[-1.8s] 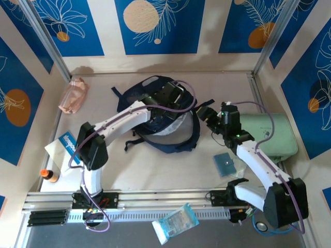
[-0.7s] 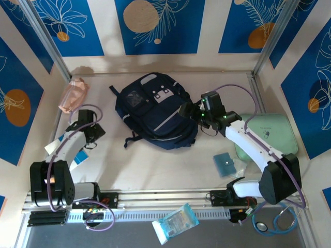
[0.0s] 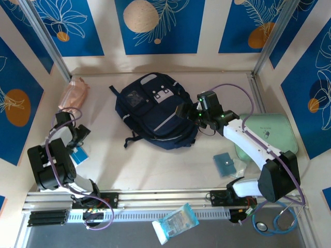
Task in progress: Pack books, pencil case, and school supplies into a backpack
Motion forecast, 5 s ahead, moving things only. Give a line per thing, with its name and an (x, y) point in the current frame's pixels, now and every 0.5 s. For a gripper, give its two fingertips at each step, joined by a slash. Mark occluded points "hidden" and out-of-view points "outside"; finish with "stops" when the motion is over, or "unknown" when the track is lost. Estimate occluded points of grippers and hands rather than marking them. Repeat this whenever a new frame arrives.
white and blue notebook: (67, 151) (81, 152) (99, 155) (103, 155) (104, 155) (104, 154) (115, 150) (117, 150) stops
left gripper: (86, 135)/(84, 137) (94, 140)/(92, 143) (109, 152)/(107, 154) (109, 157)/(107, 159) (105, 160)/(103, 162) (101, 162)/(99, 164) (113, 143)/(111, 145) (107, 140)/(105, 142) (102, 149)/(100, 152) (104, 150)/(101, 154) (107, 148)/(102, 154)
right gripper: (177, 109)/(176, 112) (177, 109)/(176, 112) (168, 109)/(167, 112) (153, 117)/(153, 120) (138, 126)/(139, 129) (123, 136)/(124, 139) (127, 135)/(128, 139) (121, 137)/(122, 140) (121, 140)/(122, 143) (124, 142)/(125, 144) (125, 141)/(126, 144)

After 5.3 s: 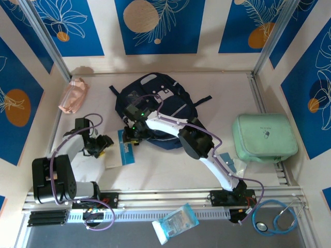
white and blue notebook: (119, 148) (121, 147) (120, 147) (120, 147) (109, 129) (120, 113) (138, 99) (148, 94) (149, 94) (160, 94) (181, 97)
left gripper: (108, 147)/(103, 154) (114, 142)/(110, 148) (112, 144)/(107, 150) (110, 147)/(107, 150) (103, 129)/(101, 132) (114, 116)/(113, 118) (131, 104)/(130, 107) (141, 100)/(140, 103) (141, 100)/(140, 103) (148, 99)/(149, 105) (163, 102)/(163, 112)
right gripper: (126, 141)/(127, 144) (126, 141)/(127, 143) (126, 141)/(127, 143) (126, 141)/(127, 143) (127, 124)/(128, 127) (140, 113)/(142, 120) (155, 105)/(159, 116) (159, 101)/(162, 114) (158, 101)/(160, 107) (168, 101)/(169, 104) (187, 102)/(188, 106)

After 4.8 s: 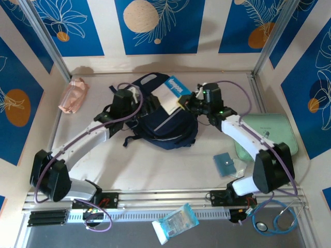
white and blue notebook: (171, 95) (196, 100) (221, 104) (221, 104) (225, 103) (194, 108) hidden hidden hidden hidden hidden
left gripper: (155, 98)/(158, 107) (174, 110)/(171, 119) (192, 122)/(184, 131) (190, 124)/(187, 128) (182, 106)/(181, 108) (176, 97)/(174, 100) (173, 96)/(171, 98) (171, 95)/(169, 97) (169, 97)/(167, 99) (169, 103)/(167, 106) (158, 106)/(156, 114)
right gripper: (178, 101)/(179, 104) (200, 105)/(201, 108) (221, 110)/(222, 112) (220, 110)/(221, 112) (224, 110)/(225, 113) (198, 113)/(199, 116) (178, 115)/(179, 117) (165, 115)/(166, 119) (170, 113)/(171, 122) (185, 115)/(186, 121) (192, 121)/(193, 126)

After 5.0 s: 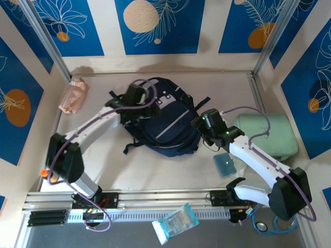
navy blue backpack: (159, 117) (159, 117) (159, 117) (158, 114) (156, 111) (159, 111) (161, 110) stops
left gripper: (158, 106)/(156, 114) (128, 120)/(128, 126) (132, 122)/(129, 129) (133, 122)/(131, 128) (134, 122)/(133, 126) (142, 125)/(140, 129) (144, 125)/(143, 129) (145, 125)/(144, 128) stops
right gripper: (192, 121)/(193, 126) (184, 130)/(185, 133) (181, 131)/(182, 134) (182, 123)/(183, 126) (184, 113)/(185, 116) (189, 108)/(189, 111) (167, 128)/(167, 133) (150, 138)/(151, 145) (149, 135)/(151, 141) (152, 136)/(153, 139) (157, 137)/(158, 140)

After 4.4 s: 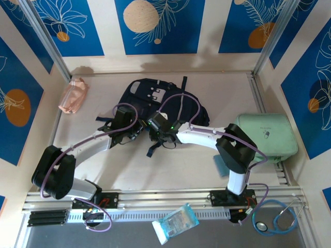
navy blue backpack: (162, 109) (163, 108) (163, 108) (163, 107) (163, 107) (162, 107) (156, 108) (145, 108) stops
left gripper: (145, 124)/(144, 127) (146, 124)/(145, 127) (147, 124)/(146, 127) (147, 123)/(146, 127) (147, 123)/(146, 127) (144, 122)/(143, 125) (138, 121)/(136, 125) (126, 121)/(124, 126) (130, 129)/(125, 137) (133, 130)/(131, 134) (134, 130)/(132, 134)
right gripper: (151, 136)/(152, 138) (156, 137)/(157, 140) (161, 138)/(162, 141) (166, 140)/(168, 142) (171, 140)/(173, 142) (175, 140)/(176, 143) (177, 139)/(179, 143) (149, 137)/(152, 143) (134, 138)/(138, 144) (140, 140)/(144, 145) (153, 138)/(156, 142)

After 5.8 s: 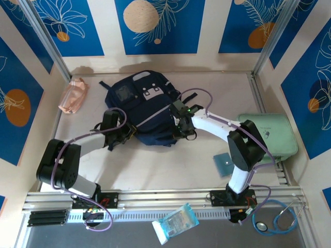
navy blue backpack: (145, 109) (163, 114) (159, 111) (160, 111) (160, 112) (160, 112) (160, 111) (159, 109) (158, 109) (158, 111) (158, 113)
left gripper: (136, 129)/(133, 133) (130, 120)/(129, 124) (126, 121)/(124, 125) (132, 125)/(127, 132) (130, 129)/(128, 131) (130, 128)/(128, 131) (129, 128)/(127, 131) (129, 128)/(127, 130) (133, 127)/(131, 130) (139, 126)/(137, 129) (145, 124)/(144, 129)
right gripper: (174, 136)/(175, 138) (156, 147)/(159, 151) (139, 141)/(142, 146) (139, 142)/(142, 146) (142, 145)/(144, 147) (158, 147)/(159, 149) (174, 142)/(176, 145) (182, 131)/(184, 133) (185, 123)/(186, 126) (184, 119)/(185, 122) (183, 114)/(183, 119)

